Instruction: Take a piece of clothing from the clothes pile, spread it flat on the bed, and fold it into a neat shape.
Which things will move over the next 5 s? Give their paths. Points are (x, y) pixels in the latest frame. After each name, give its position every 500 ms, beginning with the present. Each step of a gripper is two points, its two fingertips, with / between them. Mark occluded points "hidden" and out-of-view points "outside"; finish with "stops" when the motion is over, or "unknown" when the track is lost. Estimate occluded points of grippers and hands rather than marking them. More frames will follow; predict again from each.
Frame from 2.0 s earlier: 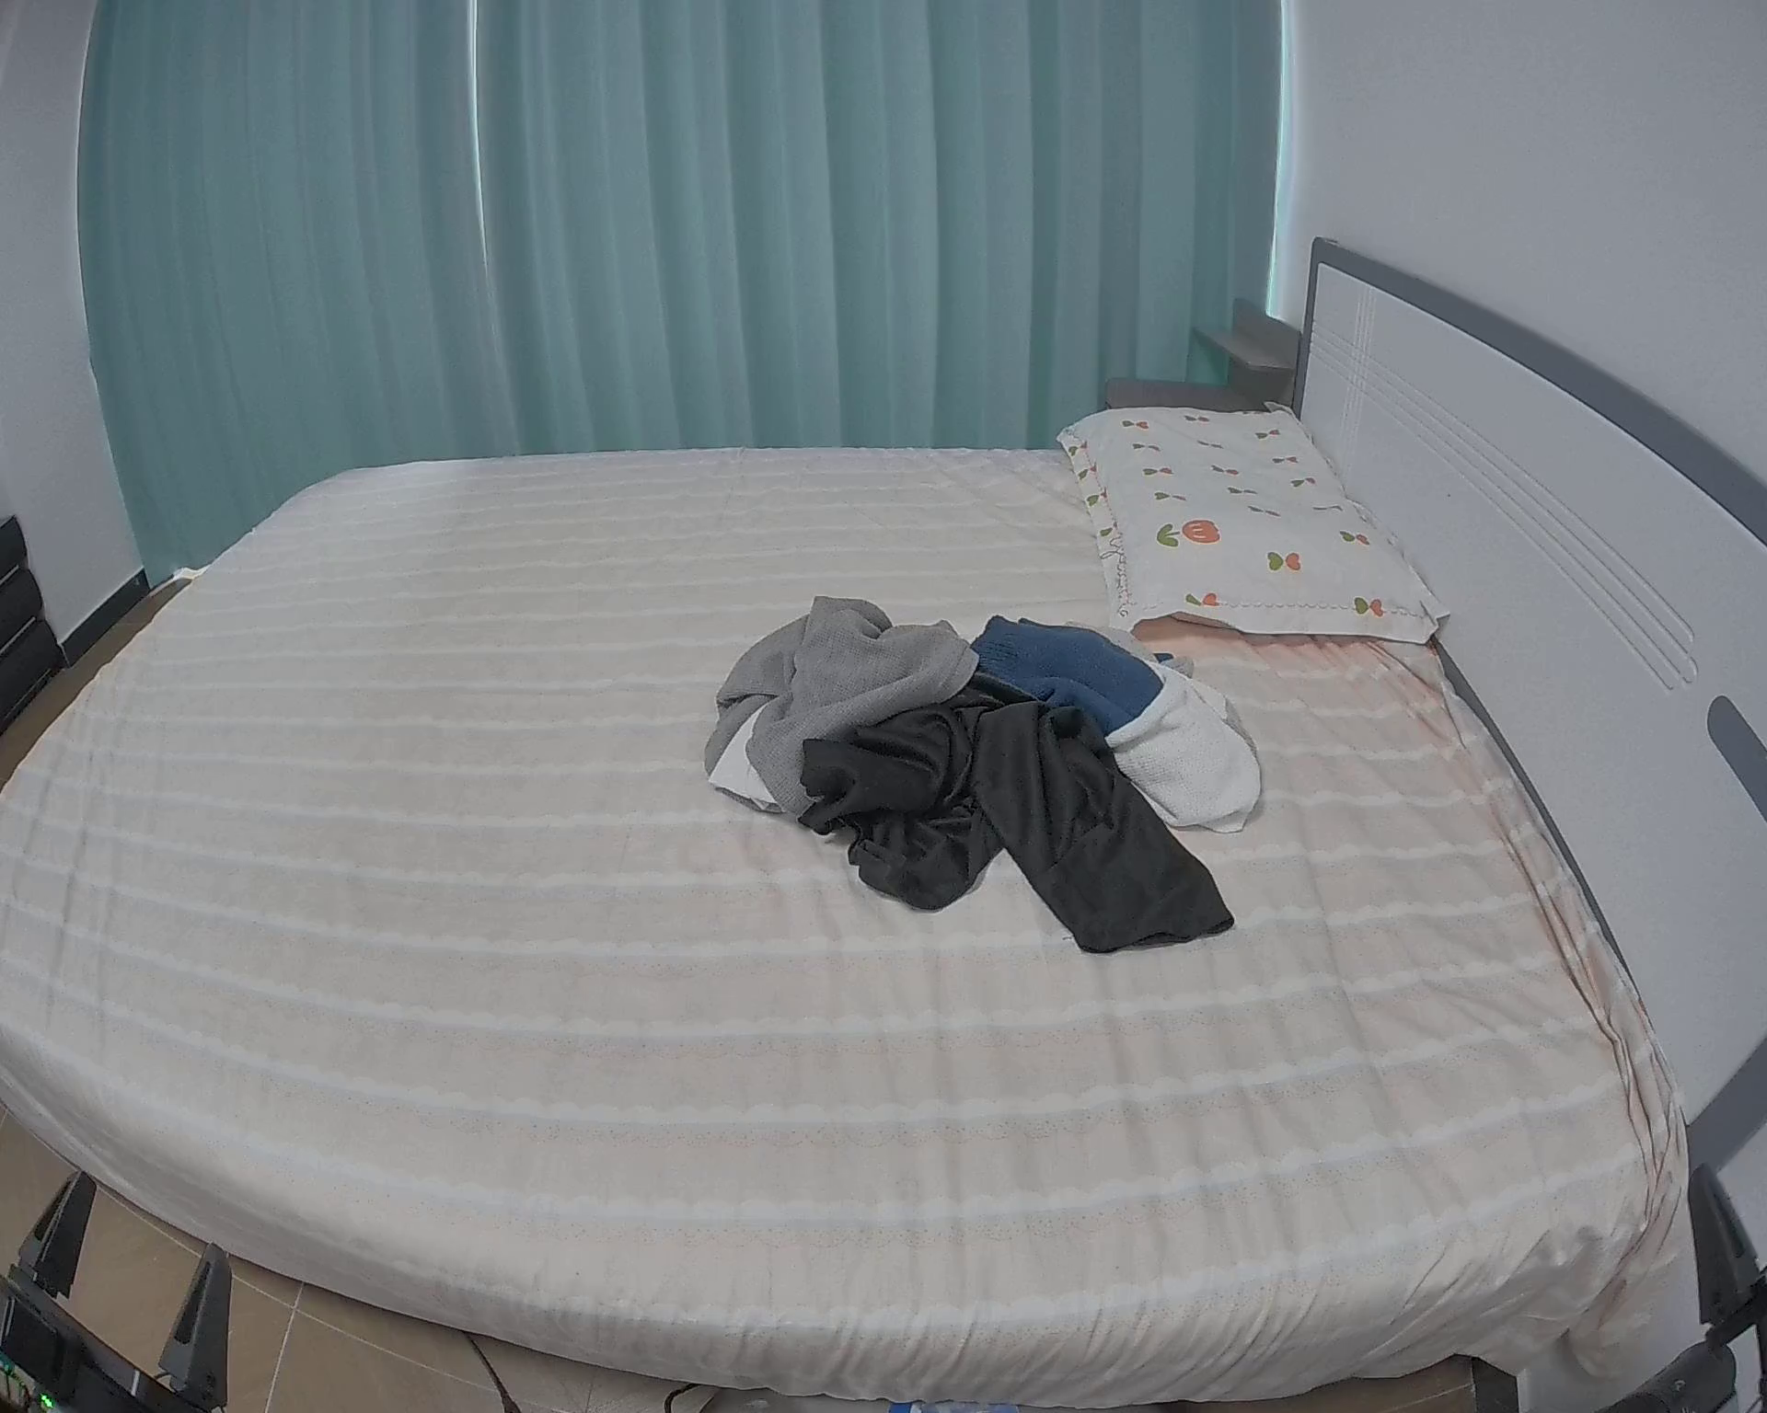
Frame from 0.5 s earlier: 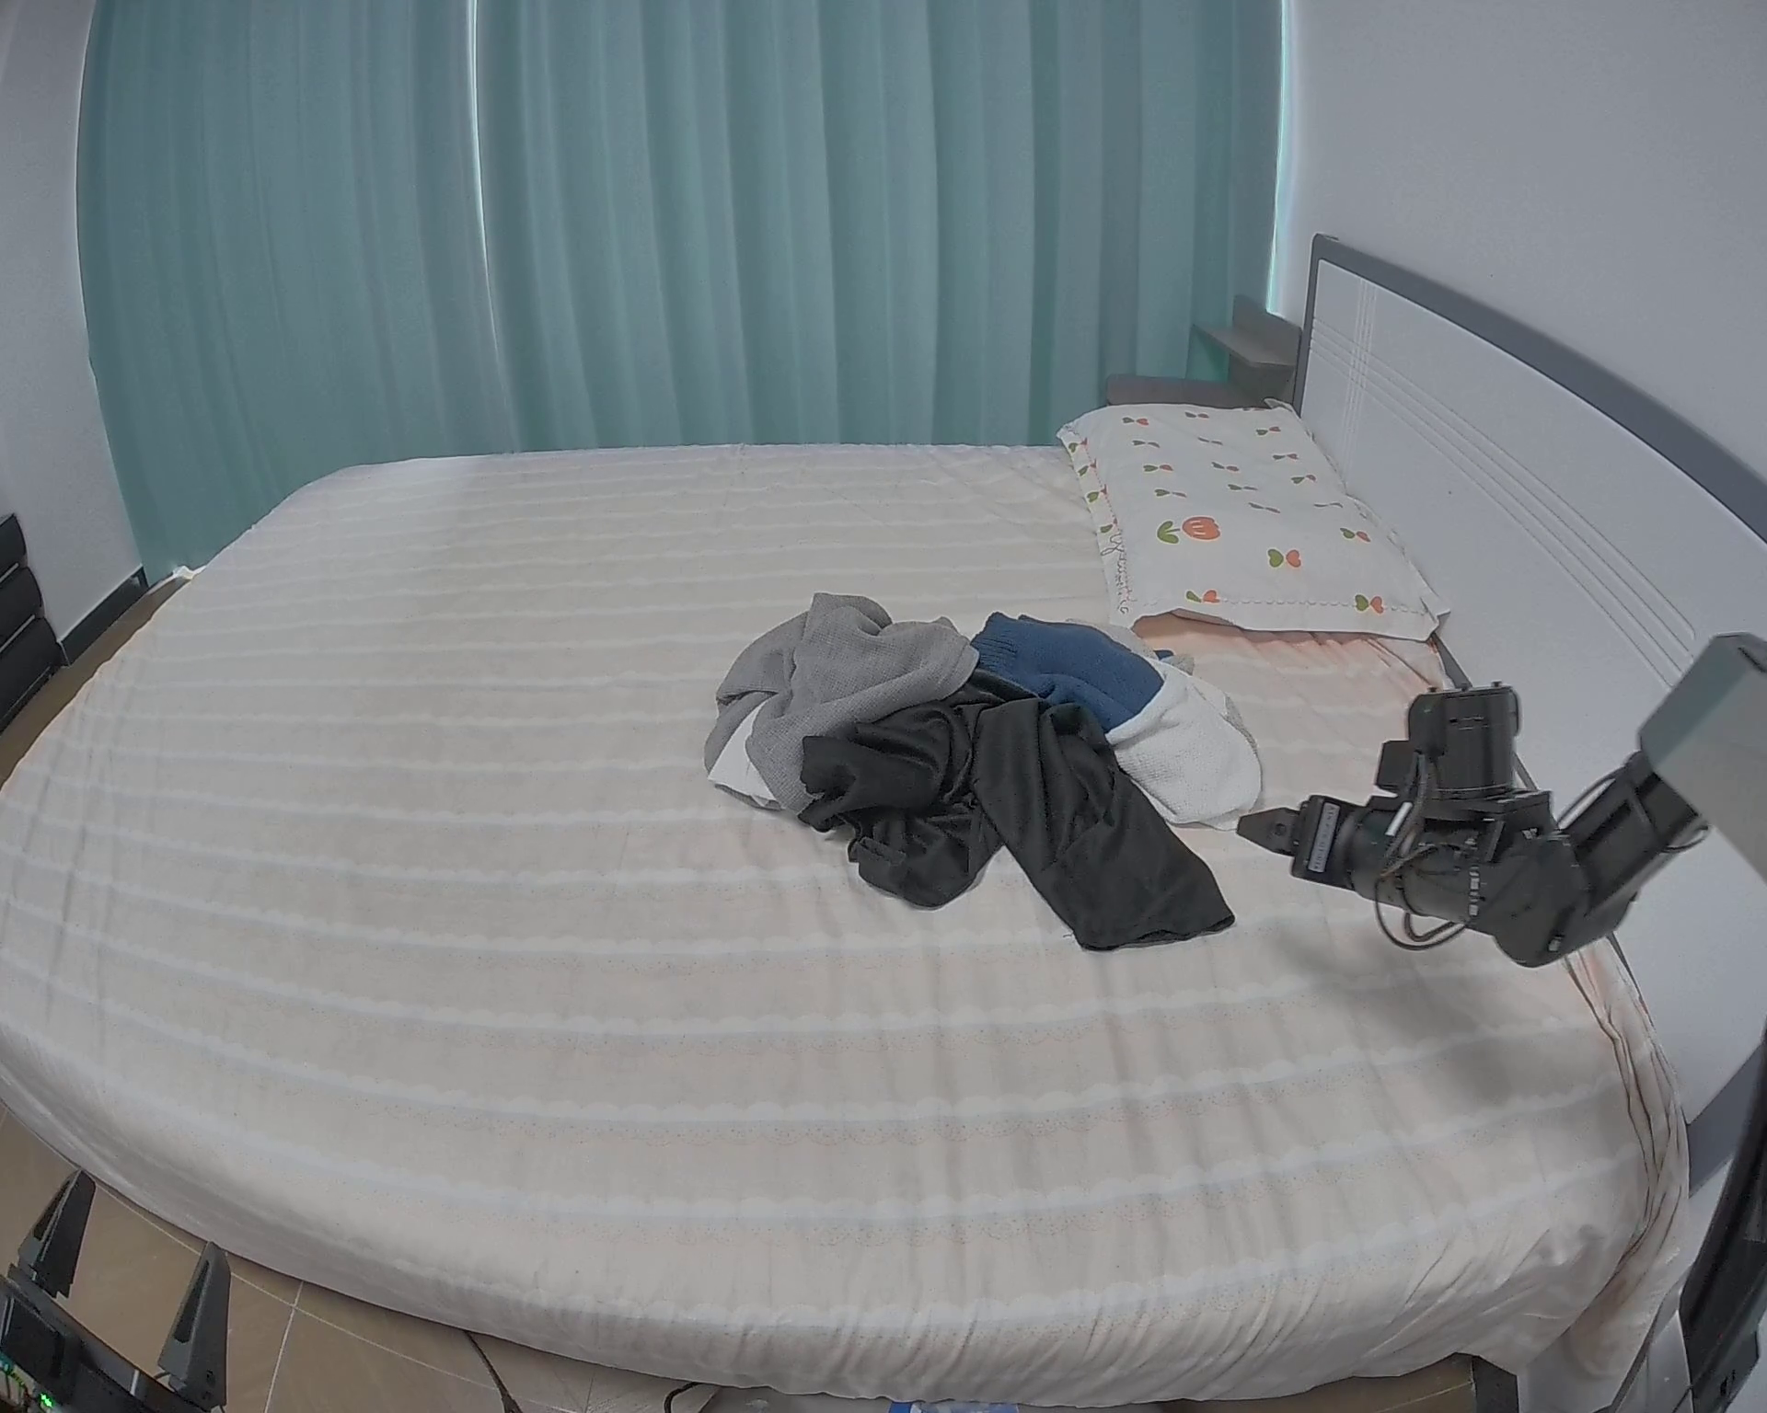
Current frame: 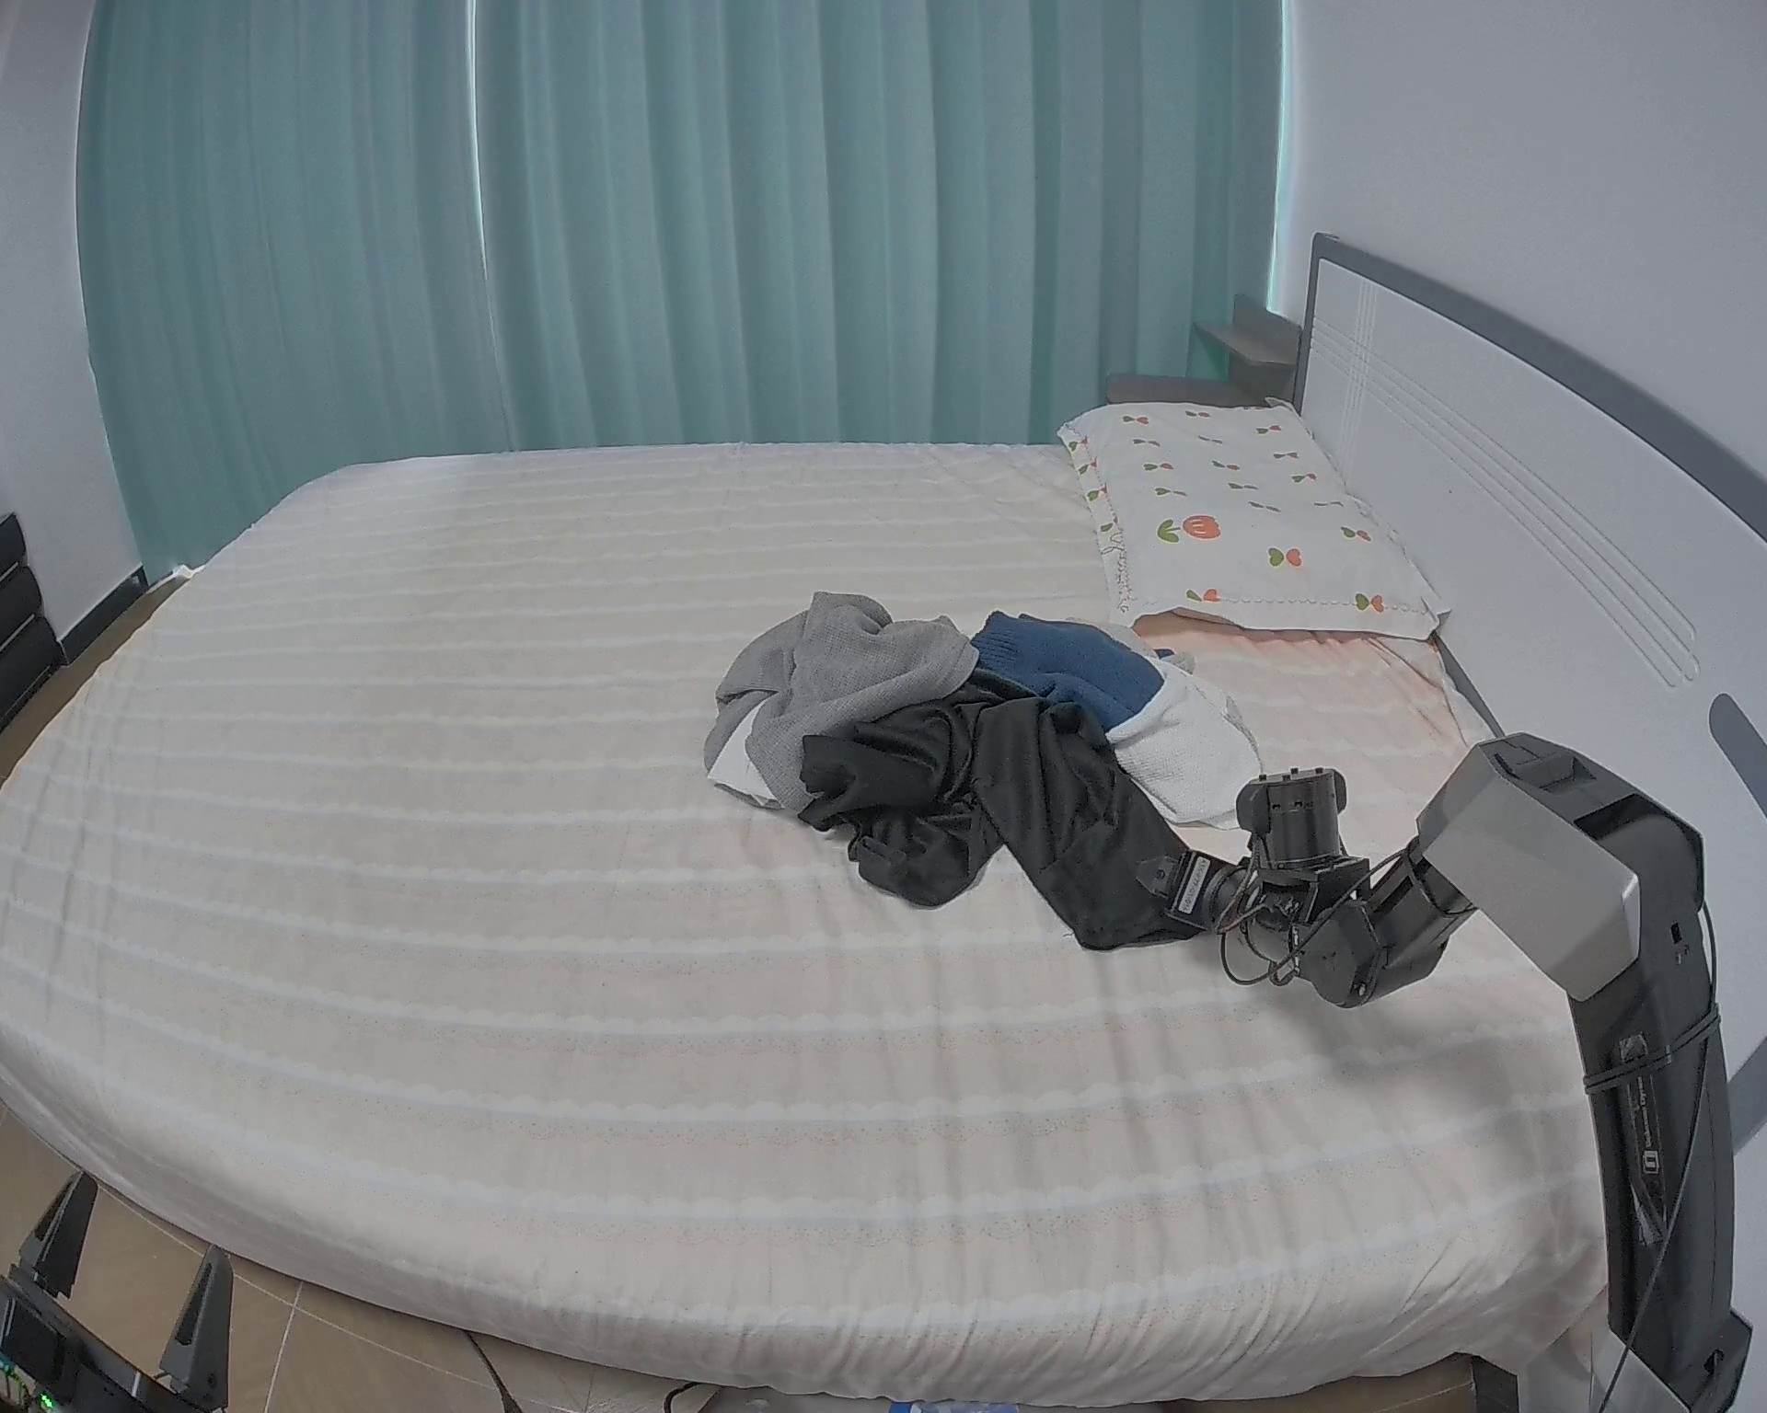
black T-shirt: (1011, 814) (1011, 814) (1005, 810) (1000, 807) (996, 813) (1019, 850) (1023, 883) (1051, 900) (1100, 910) (1150, 920) (1160, 924)
robot's left gripper: (94, 1180)/(220, 1253) (94, 1180)/(220, 1253) (94, 1180)/(220, 1252) (94, 1180)/(221, 1254) (8, 1065)/(115, 1143) (223, 994)/(347, 1057) (526, 1020)/(663, 1046) (730, 1015)/(864, 1019) (814, 1028)/(948, 1023) (814, 1005)/(946, 994) (853, 1001)/(950, 988)
robot's right gripper: (1155, 858)/(1246, 895) (1135, 869)/(1225, 905) (1172, 866)/(1178, 868) (1164, 835)/(1169, 839) (1189, 753)/(1194, 759) (1190, 777)/(1194, 783) (1165, 840)/(1169, 845) (1202, 821)/(1205, 826) (1282, 781)/(1281, 788) (1399, 675)/(1394, 685) (1415, 630)/(1409, 642)

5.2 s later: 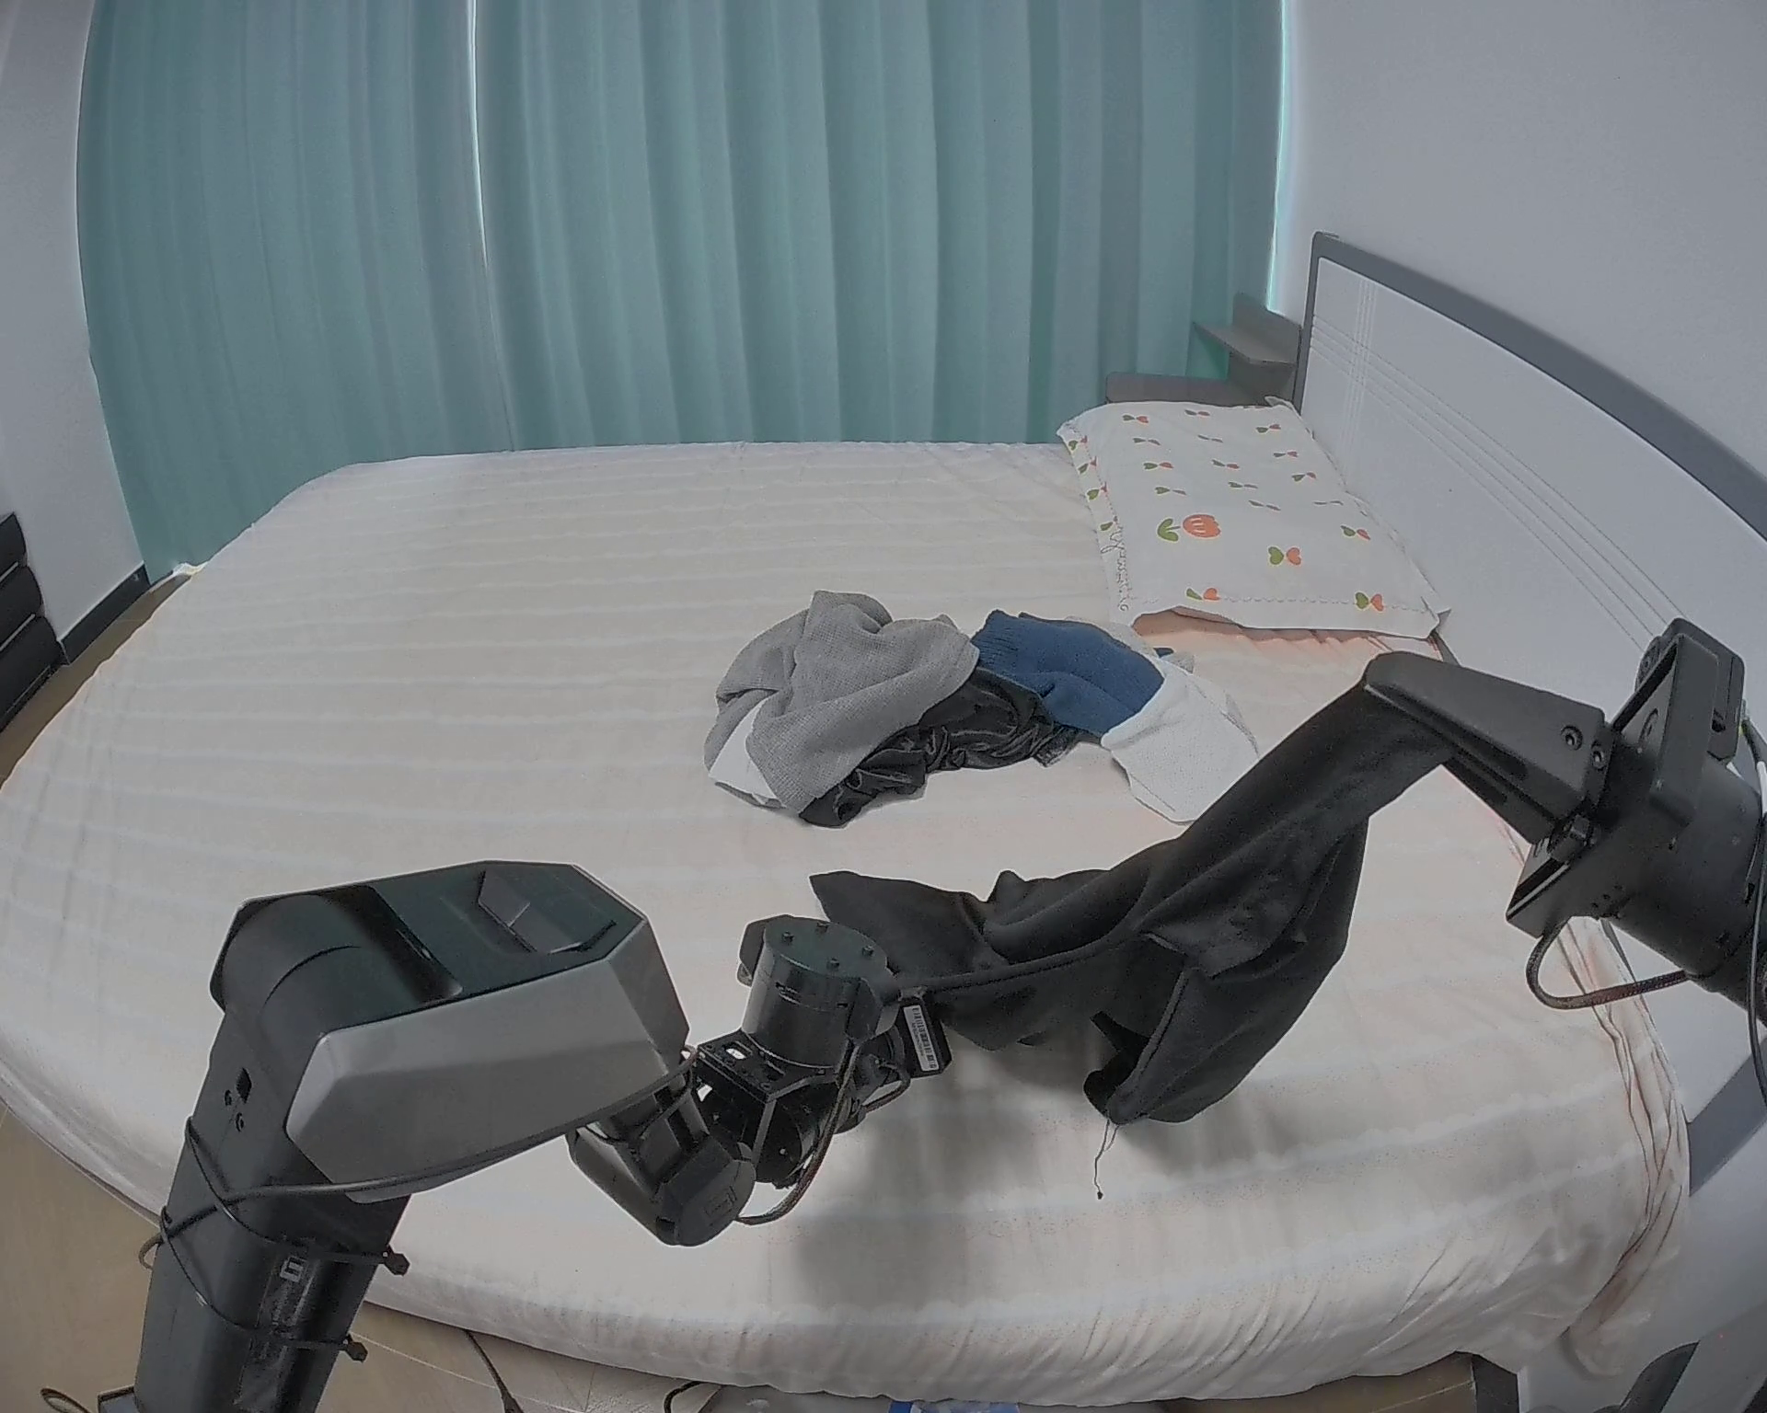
black T-shirt: (1160, 925) (1154, 938) (1111, 963) (1062, 973) (1044, 959) stops
robot's left gripper: (893, 999)/(907, 996) (876, 960)/(883, 957) (793, 908)/(801, 903) (715, 905)/(722, 899) (651, 868)/(657, 861) (675, 900)/(682, 892) (672, 890)/(679, 883) (666, 881)/(673, 874) (658, 868)/(665, 861) (647, 855)/(654, 848) (645, 850)/(651, 843)
robot's right gripper: (1394, 643)/(1389, 655) (1376, 655)/(1372, 665) (1360, 657)/(1358, 667) (1339, 655)/(1341, 664) (1356, 592)/(1357, 601) (1338, 631)/(1340, 639) (1314, 665)/(1317, 672) (1316, 660)/(1319, 668) (1331, 632)/(1334, 640) (1342, 594)/(1344, 602) (1348, 584)/(1350, 592)

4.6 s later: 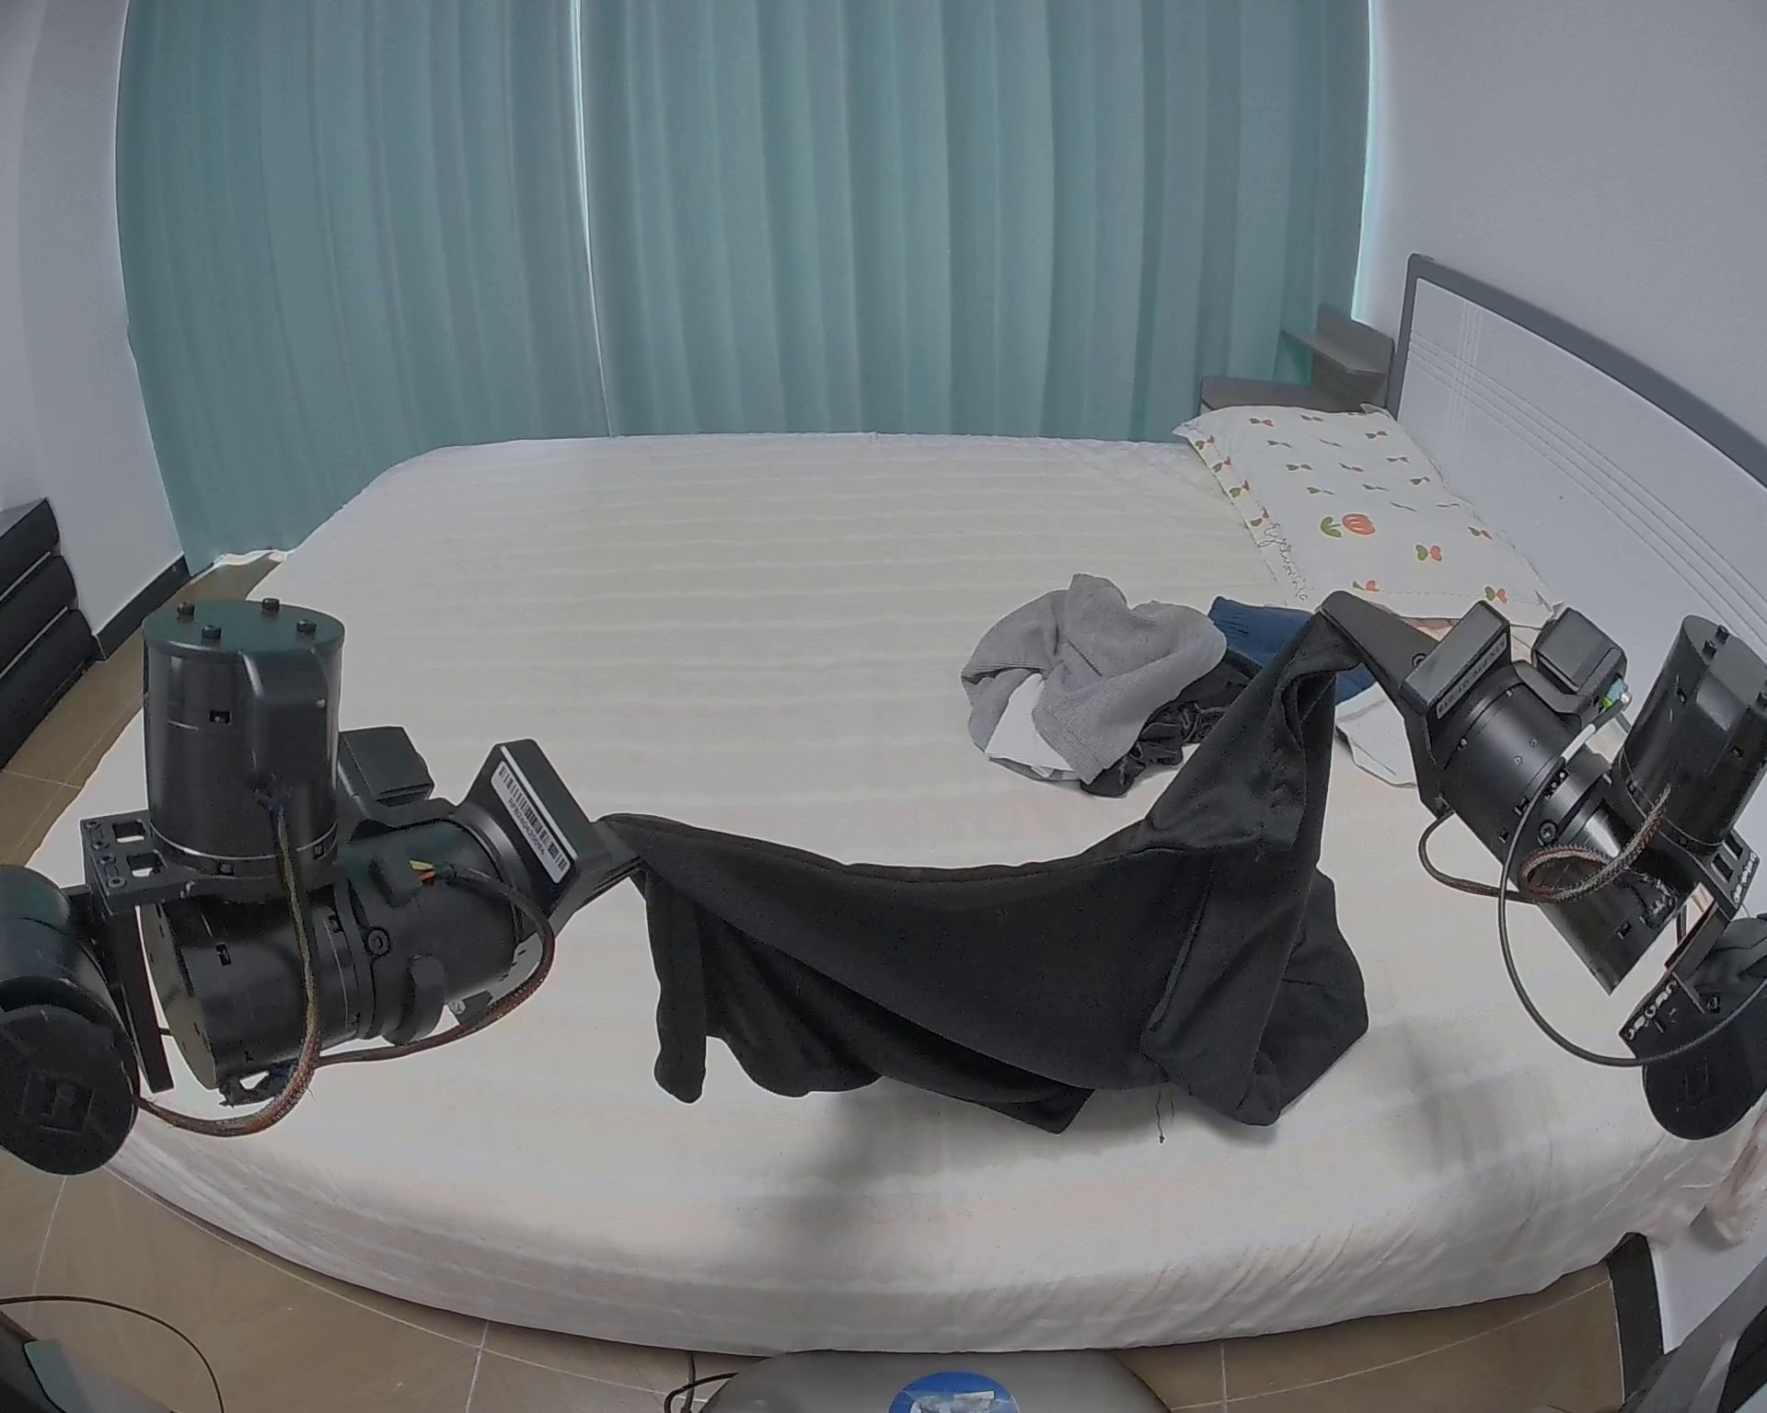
black T-shirt: (1044, 949) (1044, 960) (1041, 967) (1037, 976) (1030, 982) (1015, 908) (1005, 733) (1022, 669) (1014, 823) (994, 977) (994, 1032)
robot's left gripper: (644, 851)/(650, 843) (645, 851)/(651, 843) (633, 844)/(639, 836) (630, 844)/(636, 836) (635, 852)/(641, 845) (606, 799)/(611, 790) (543, 548)/(548, 536) (599, 474)/(605, 465) (692, 588)/(697, 580) (722, 762)/(748, 728) (697, 883)/(781, 786)
robot's right gripper: (1346, 587)/(1348, 595) (1348, 583)/(1350, 591) (1348, 586)/(1350, 594) (1346, 594)/(1349, 602) (1343, 625)/(1346, 632) (1423, 511)/(1425, 518) (1544, 112)/(1546, 123) (1426, 91)/(1431, 99) (1305, 337)/(1310, 343) (1186, 530)/(1265, 603) (1177, 668)/(1257, 729)

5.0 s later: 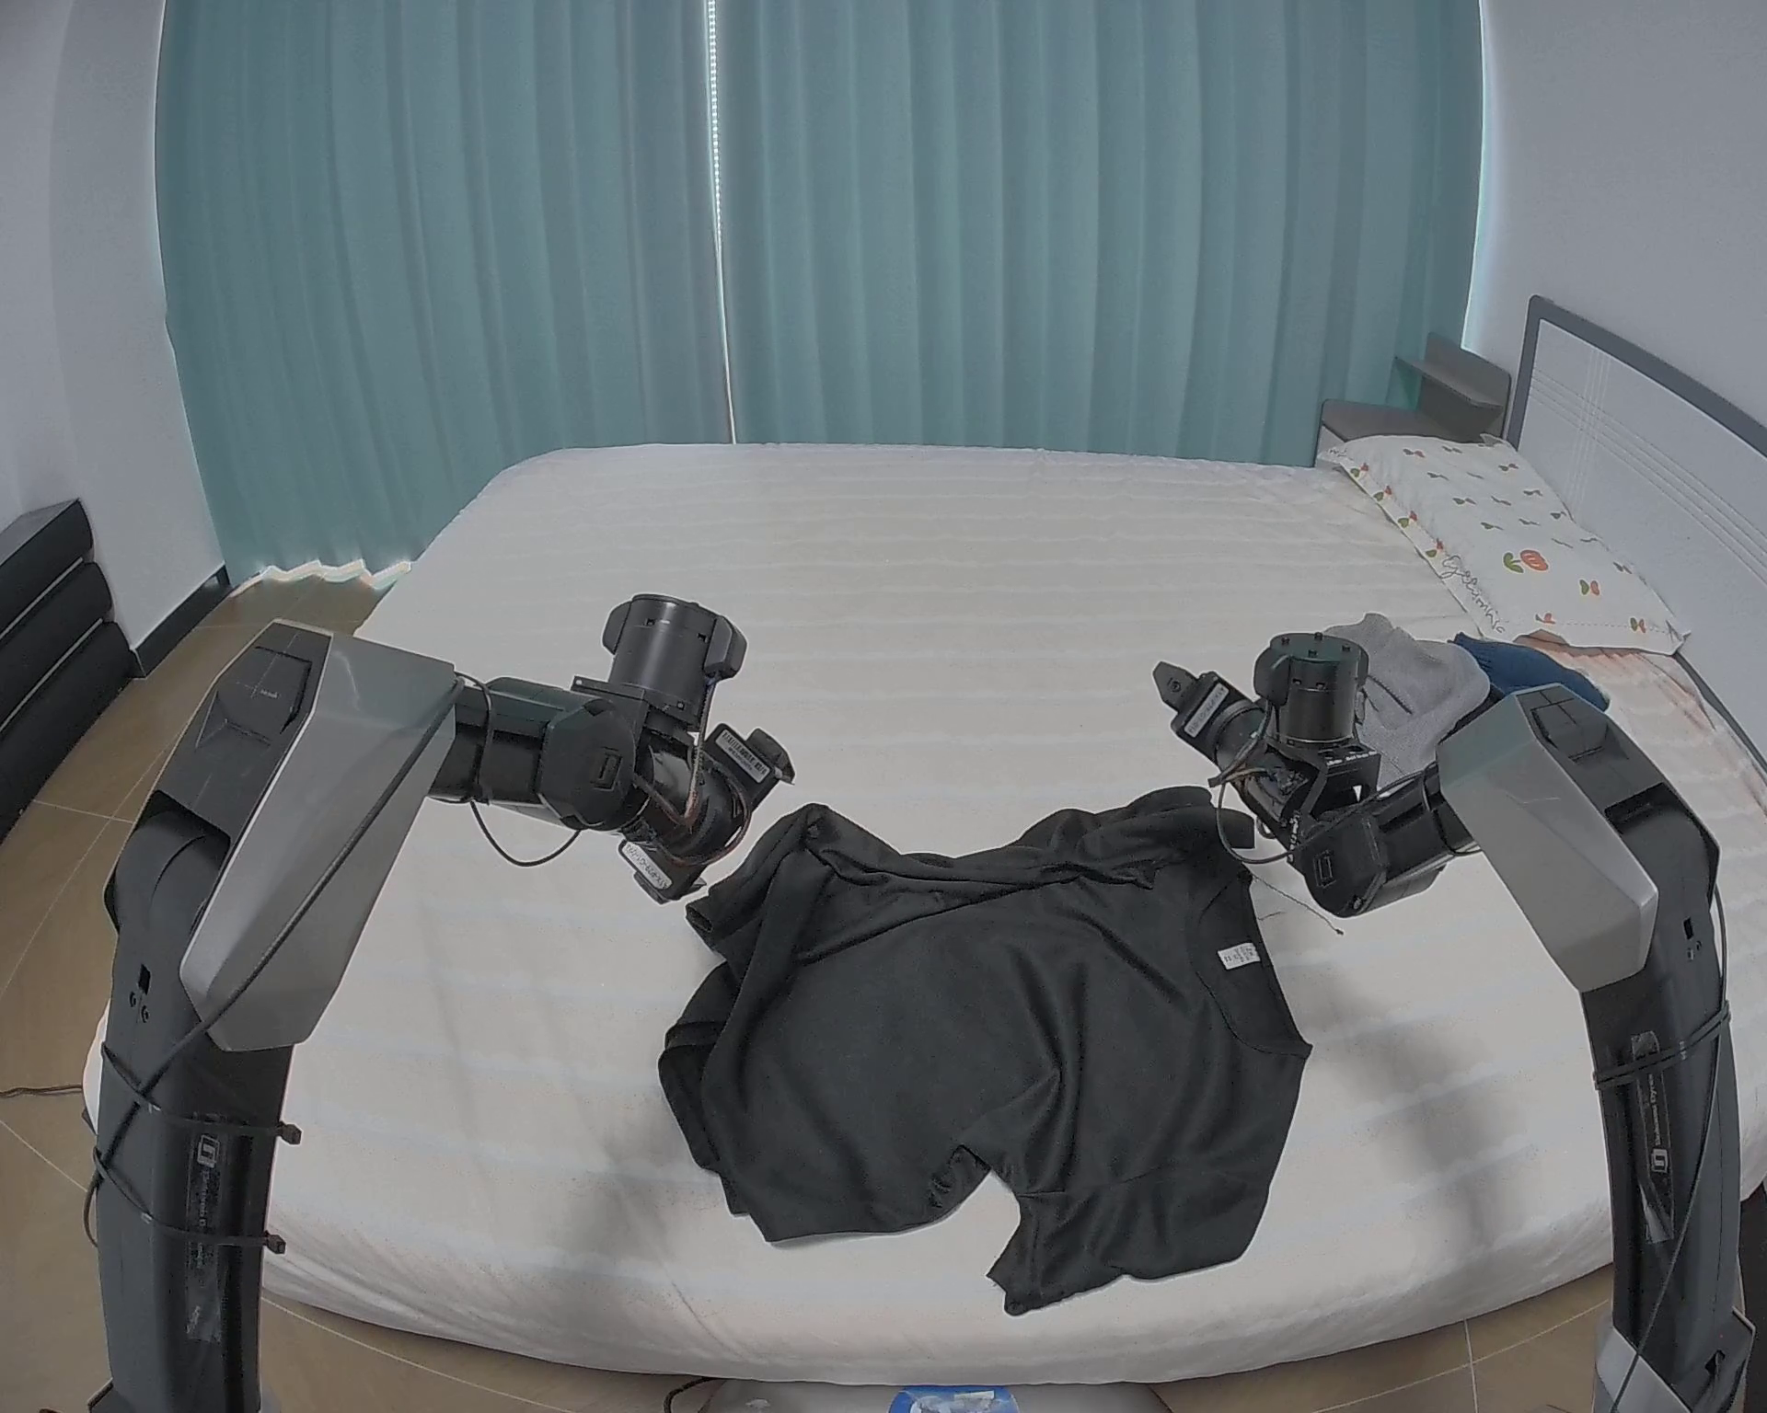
black T-shirt: (994, 1032) (994, 1032) (991, 1013) (988, 994) (986, 974) (958, 985) (936, 993) stops
robot's left gripper: (697, 883)/(781, 786) (676, 973)/(769, 871) (666, 1079)/(762, 978) (672, 1149)/(770, 1056) (680, 1141)/(773, 1042) (669, 1131)/(763, 1035) (646, 1144)/(756, 1077) (701, 1123)/(711, 1117) (664, 1074)/(669, 1068) (633, 1047)/(637, 1041) (632, 1036)/(636, 1031)
robot's right gripper: (1177, 668)/(1257, 729) (1216, 813)/(1295, 876) (1246, 930)/(1310, 1007) (1241, 1033)/(1302, 1102) (1238, 1043)/(1299, 1111) (1234, 1046)/(1295, 1114) (1219, 1055)/(1282, 1119) (1210, 1070)/(1278, 1130) (1189, 1046)/(1260, 1104) (1189, 1044)/(1217, 1064) (1201, 986)/(1205, 990)

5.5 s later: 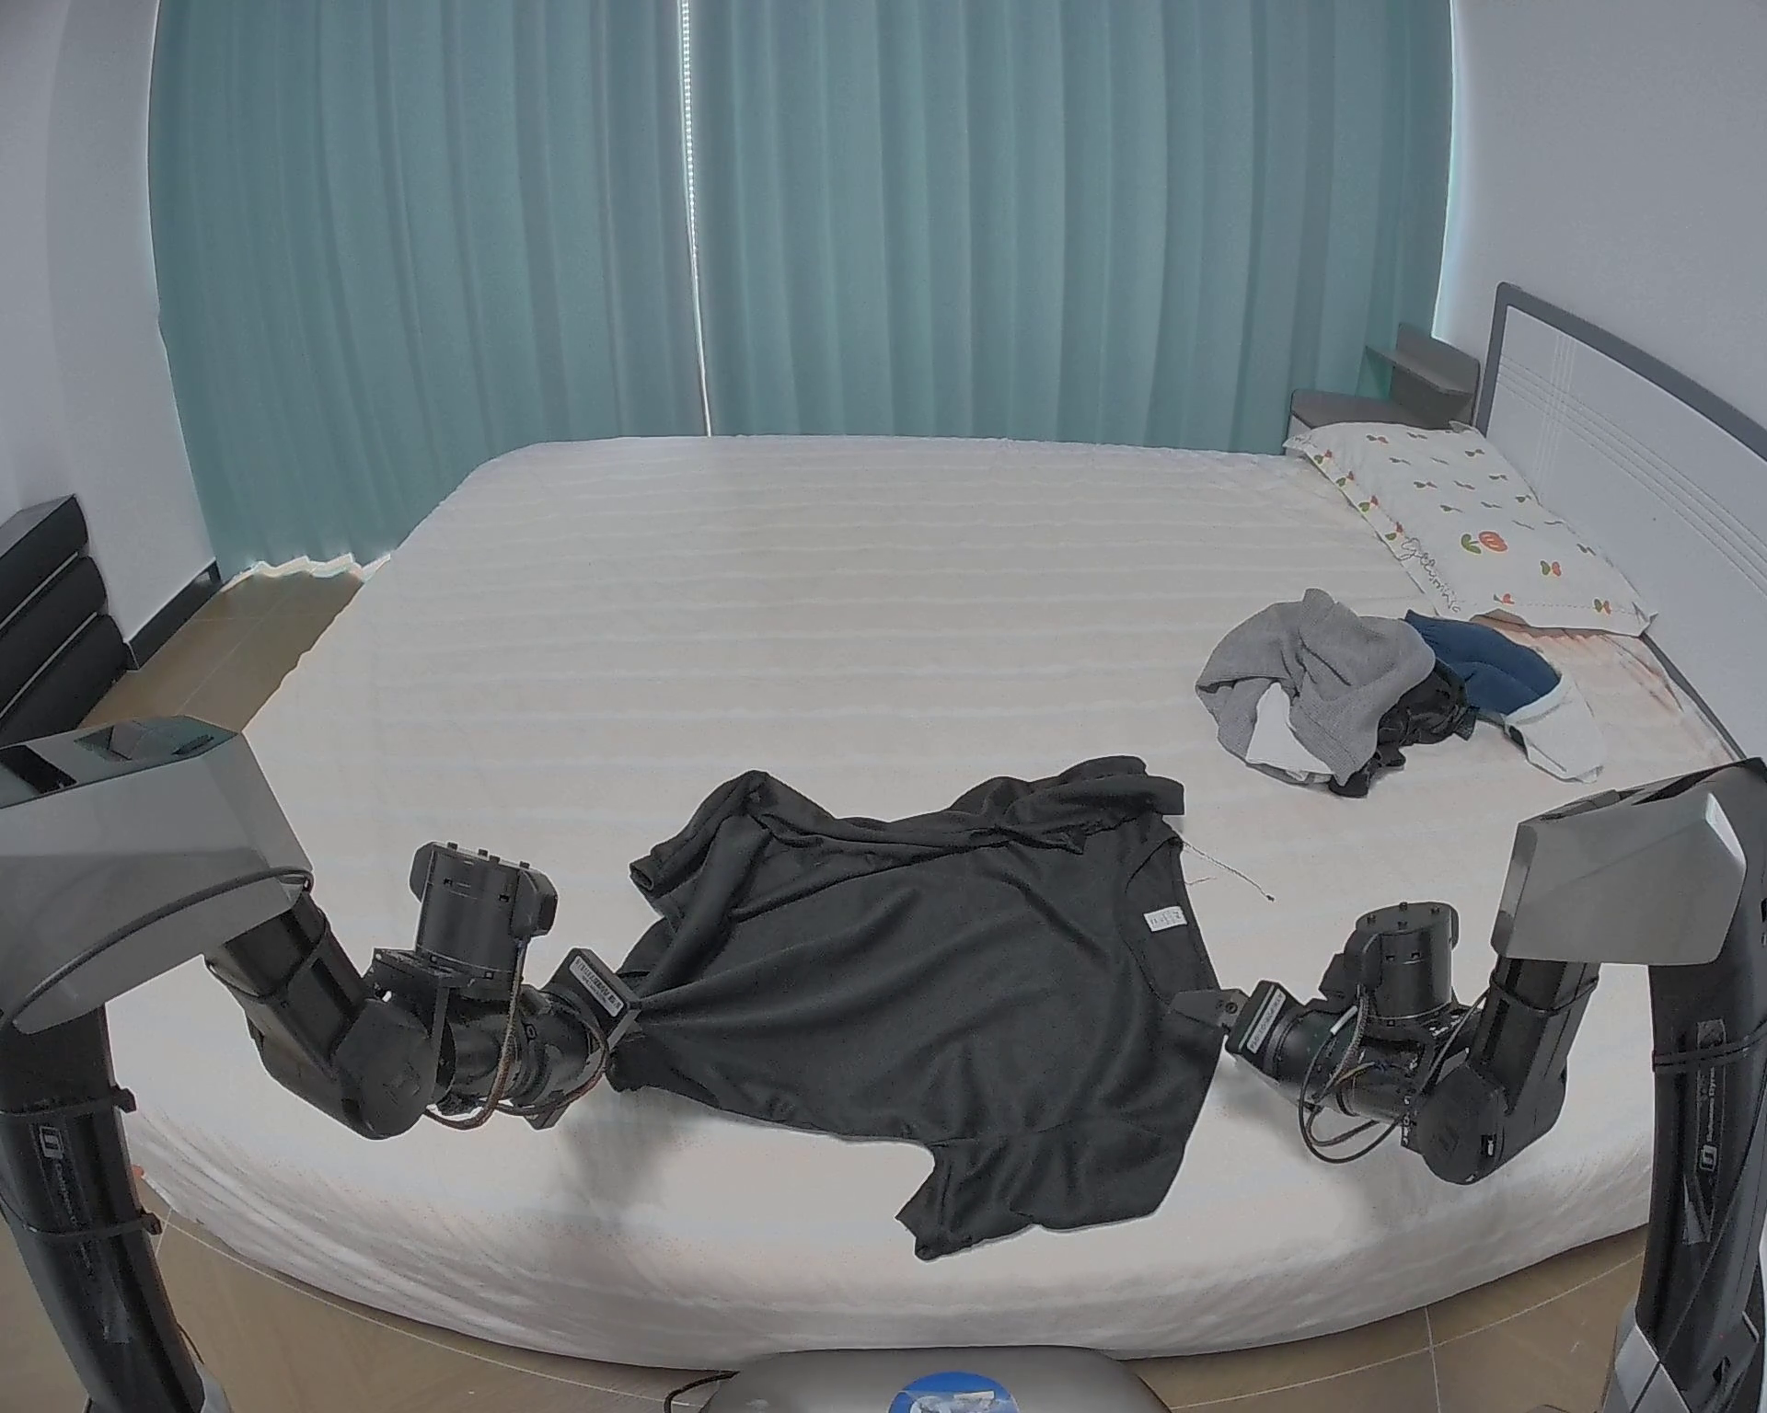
black T-shirt: (939, 982) (936, 977) (933, 971) (933, 969) (933, 969) (933, 969) (933, 969) (936, 971) (938, 993) (947, 1023) (944, 1046)
robot's left gripper: (631, 1039)/(636, 1033) (632, 1039)/(637, 1033) (630, 1030)/(635, 1025) (626, 1022)/(630, 1017) (622, 1022)/(626, 1016) (622, 1020)/(627, 1014) (624, 1016)/(628, 1010) (632, 1034)/(636, 1028) (600, 1089)/(605, 1084) (581, 1161)/(588, 1157) (581, 1188)/(605, 1177)
robot's right gripper: (1180, 995)/(1247, 1049) (1155, 1000)/(1216, 1039) (1210, 910)/(1213, 913) (1187, 899)/(1241, 959) (1157, 1017)/(1221, 1068) (1109, 1078)/(1186, 1107) (1084, 1070)/(1166, 1098) (1167, 1083)/(1171, 1085) (1261, 1079)/(1265, 1081) (1328, 1137)/(1333, 1137) (1319, 1143)/(1328, 1143)

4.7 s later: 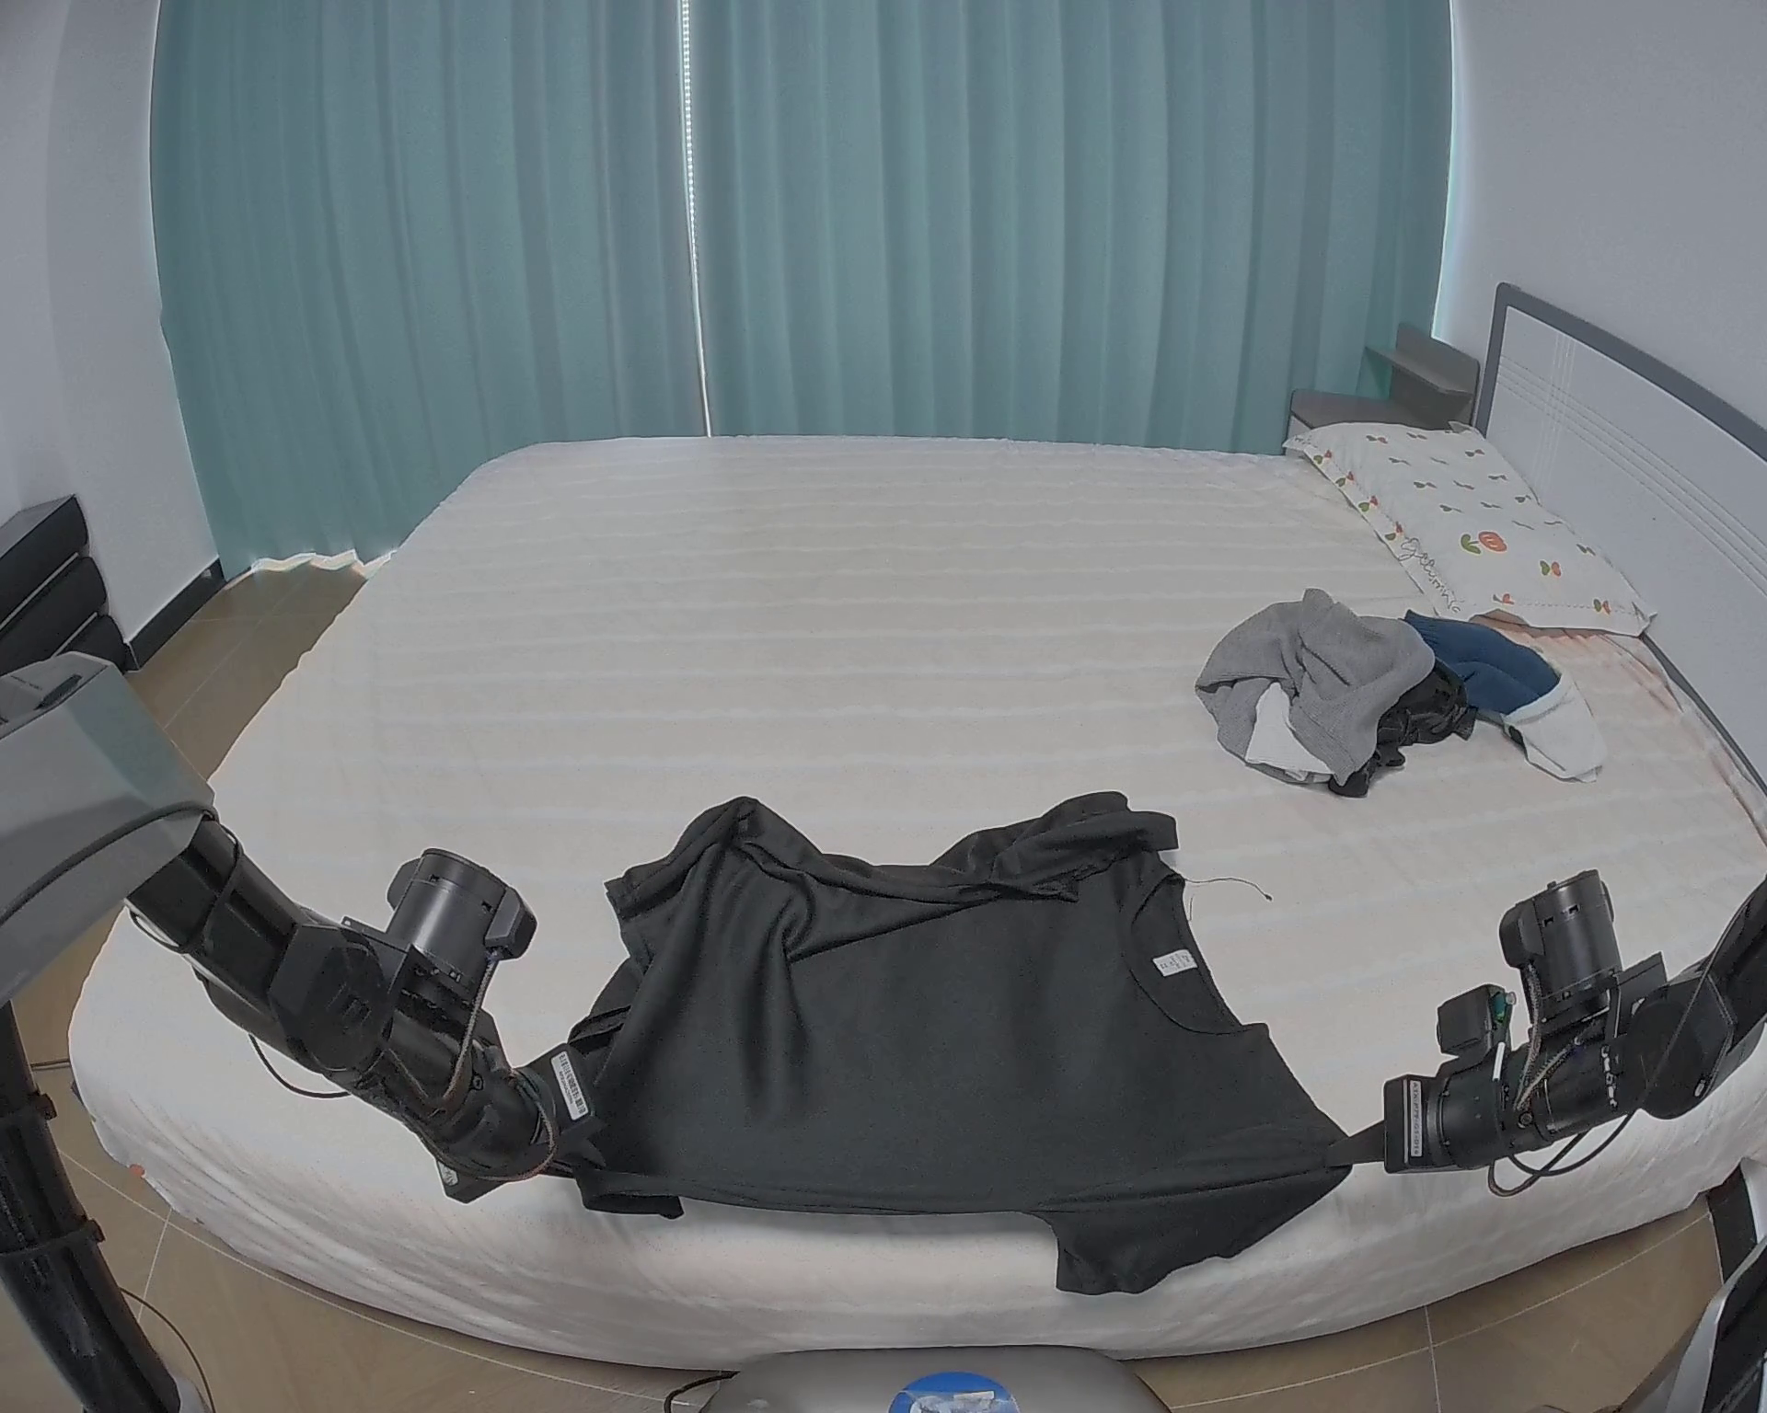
black T-shirt: (953, 1038) (939, 1051) (939, 1051) (939, 1051) (944, 1051) (958, 1061) (971, 1080) (969, 1106) (968, 1100) (961, 1093) (955, 1087)
robot's left gripper: (586, 1172)/(592, 1168) (548, 1207)/(656, 1161) (569, 1131)/(674, 1052) (567, 1037)/(653, 942) (561, 1042)/(640, 944) (561, 1043)/(637, 943) (566, 1032)/(641, 931) (583, 984)/(660, 889) (620, 975)/(706, 896) (655, 915)/(662, 908) (595, 801)/(598, 795)
robot's right gripper: (1338, 1141)/(1342, 1141) (1272, 1123)/(1339, 1126) (1235, 1028)/(1315, 1074) (1200, 994)/(1264, 1067) (1197, 1002)/(1260, 1076) (1199, 978)/(1259, 1056) (1202, 962)/(1257, 1044) (1192, 978)/(1247, 1058) stops

